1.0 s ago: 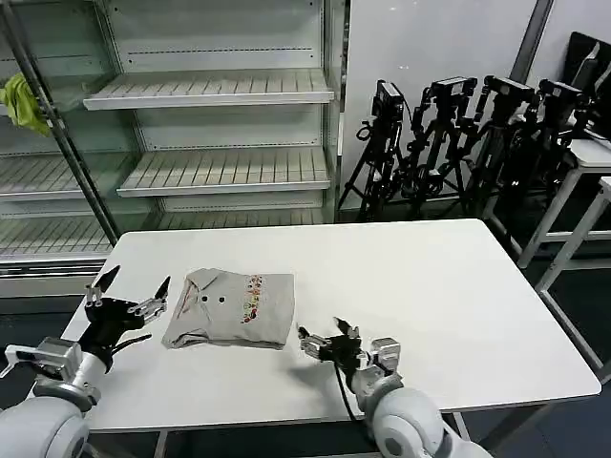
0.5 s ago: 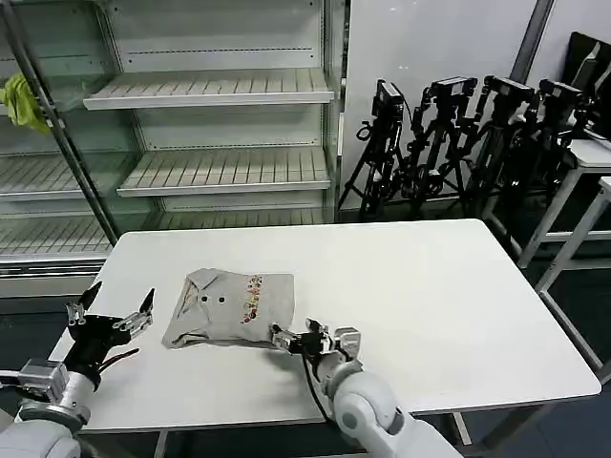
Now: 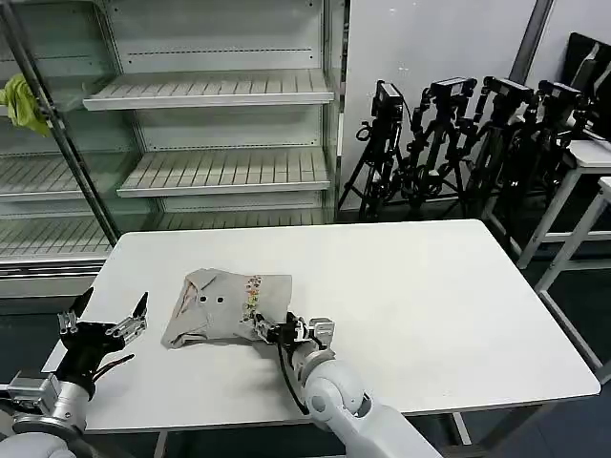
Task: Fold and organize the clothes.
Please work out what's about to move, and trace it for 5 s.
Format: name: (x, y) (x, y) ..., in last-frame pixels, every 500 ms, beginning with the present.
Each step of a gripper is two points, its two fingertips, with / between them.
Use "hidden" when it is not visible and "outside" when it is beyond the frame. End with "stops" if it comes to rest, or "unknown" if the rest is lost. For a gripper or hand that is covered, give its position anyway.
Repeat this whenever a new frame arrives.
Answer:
folded grey shirt: (229, 307) (237, 308) (265, 309) (307, 310) (334, 311) (338, 312) stops
robot's left gripper: (96, 287)/(143, 290) (92, 289)/(139, 291) (99, 287)/(146, 290) (115, 286)/(161, 289) (133, 286)/(177, 290) (153, 275)/(195, 280) (151, 222)/(194, 231) (162, 198)/(202, 208) stops
robot's right gripper: (263, 315)/(280, 312) (271, 318)/(271, 318) (299, 317)/(299, 317) (358, 310)/(358, 310) (375, 304)/(405, 289) (405, 271)/(438, 255) (441, 215)/(486, 202) (471, 201)/(520, 189) (470, 198)/(518, 186) stops

